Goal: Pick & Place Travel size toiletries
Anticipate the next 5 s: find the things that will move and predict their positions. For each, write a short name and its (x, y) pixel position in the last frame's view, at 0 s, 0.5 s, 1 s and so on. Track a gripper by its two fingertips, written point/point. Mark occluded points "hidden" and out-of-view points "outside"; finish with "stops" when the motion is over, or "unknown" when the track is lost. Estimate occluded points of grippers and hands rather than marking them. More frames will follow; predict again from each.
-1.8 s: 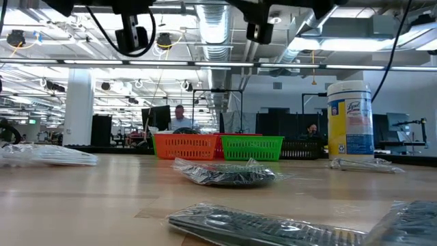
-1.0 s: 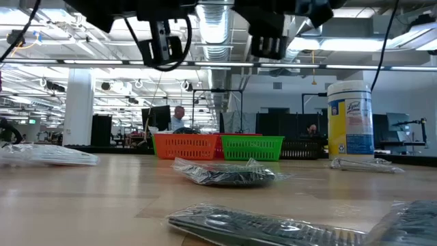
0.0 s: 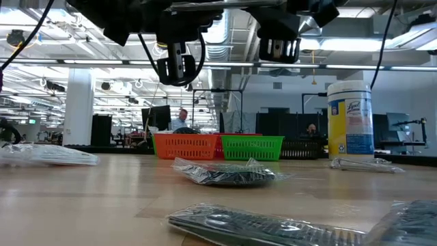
flat gray item in clear wrapper: (223, 5) (219, 2) (218, 2) (216, 1) (216, 20) (229, 50) (235, 71) (232, 106) (235, 125) (232, 125) (233, 130)
robot's left gripper: (220, 7)/(220, 6) (221, 5)/(221, 4) (222, 6)/(221, 2) outside outside outside (207, 24)/(211, 9) (206, 27)/(209, 13) stops
robot's right gripper: outside/(251, 8) outside/(254, 3) (247, 2)/(247, 4) (243, 4)/(243, 4) (231, 21)/(231, 21) (241, 52)/(240, 52) (244, 66)/(244, 66) (244, 106)/(244, 106) (243, 122)/(243, 122) (242, 123)/(242, 123) (240, 128)/(240, 128)

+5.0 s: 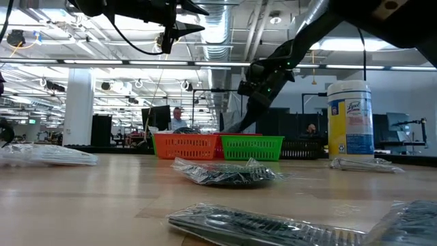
robot's left gripper: (206, 27)/(209, 15) (206, 27)/(209, 15) (205, 28)/(209, 15) (209, 23)/(211, 10) (214, 6)/outside (212, 3)/outside outside (213, 11)/outside (211, 26)/(213, 10) (209, 29)/(213, 15) (209, 31)/(212, 17)
robot's right gripper: (240, 128)/(240, 128) (240, 128)/(240, 129) (238, 110)/(240, 111) (244, 75)/(244, 78) (246, 53)/(246, 61) (267, 52)/(267, 59) (320, 85)/(319, 87) (346, 100)/(346, 101) (361, 129)/(355, 132) (368, 151)/(355, 153) (362, 152)/(349, 152)

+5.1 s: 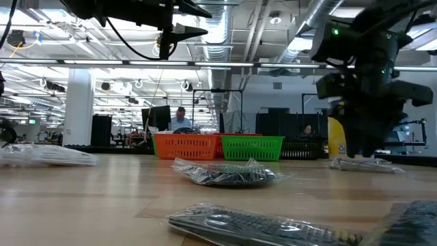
small white item in clear wrapper: (356, 163) (356, 164) (355, 164) (352, 162) (348, 156) (329, 140) (308, 118) (300, 109) (297, 103) (293, 97) (287, 106)
robot's right gripper: (364, 157)/(351, 157) (373, 167)/(358, 166) (365, 170)/(355, 169) (362, 170)/(358, 170) (360, 161)/(356, 161) (341, 145)/(339, 145) (312, 121)/(311, 122) (300, 106)/(300, 106) (298, 102)/(298, 102) (294, 100)/(294, 100) (292, 106)/(292, 106)

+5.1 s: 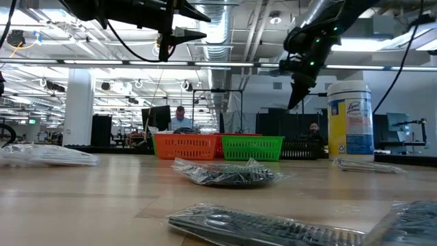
small white item in clear wrapper: (285, 108) (281, 117) (289, 125) (290, 128) (291, 131) (292, 134) (293, 137) (294, 143) hidden hidden hidden
robot's right gripper: (288, 109)/(288, 108) (284, 120)/(284, 120) (291, 127)/(291, 127) (290, 128)/(291, 128) (295, 137)/(296, 137) (295, 137)/(295, 137) (293, 138)/(294, 138) (296, 148)/(296, 147) (297, 148)/(296, 148) (297, 149)/(296, 148) (296, 143)/(295, 141)

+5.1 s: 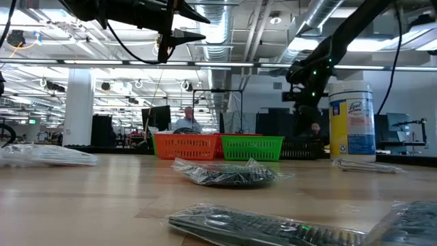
robot's left gripper: (207, 36)/(210, 23) (207, 36)/(210, 23) (209, 33)/(212, 19) (209, 31)/(210, 13) (194, 21)/outside (123, 71)/(127, 51) (103, 67)/(104, 66) (115, 69)/(115, 69) (165, 44)/(165, 44) (172, 41)/(172, 41) (173, 37)/(173, 37)
robot's right gripper: (293, 137)/(292, 135) (284, 103)/(285, 101) (271, 83)/(272, 82) (257, 69)/(256, 71) (249, 53)/(250, 60) (232, 16)/(233, 25) (230, 11)/(231, 18) (287, 7)/(287, 8) (381, 41)/(381, 41) outside outside

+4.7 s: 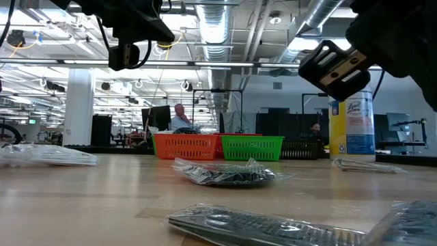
black comb in clear wrapper: (411, 228) (411, 228) (411, 228) (416, 228) (418, 227) (418, 227) (410, 224) (389, 215) (369, 207) (369, 207) (298, 185)
robot's left gripper: (173, 40)/(173, 40) (174, 37)/(174, 37) (174, 37)/(174, 37) (175, 36)/(175, 36) (177, 36)/(177, 36) (179, 32)/(179, 32) (175, 37)/(175, 37) (176, 33)/(176, 33) (177, 28)/(177, 28) (178, 27)/(178, 27) (179, 22)/(179, 22)
robot's right gripper: outside outside outside outside outside (380, 145)/(380, 145) outside (401, 210)/(401, 210) (313, 153)/(313, 153) (337, 189)/(337, 189) (296, 188)/(296, 188)

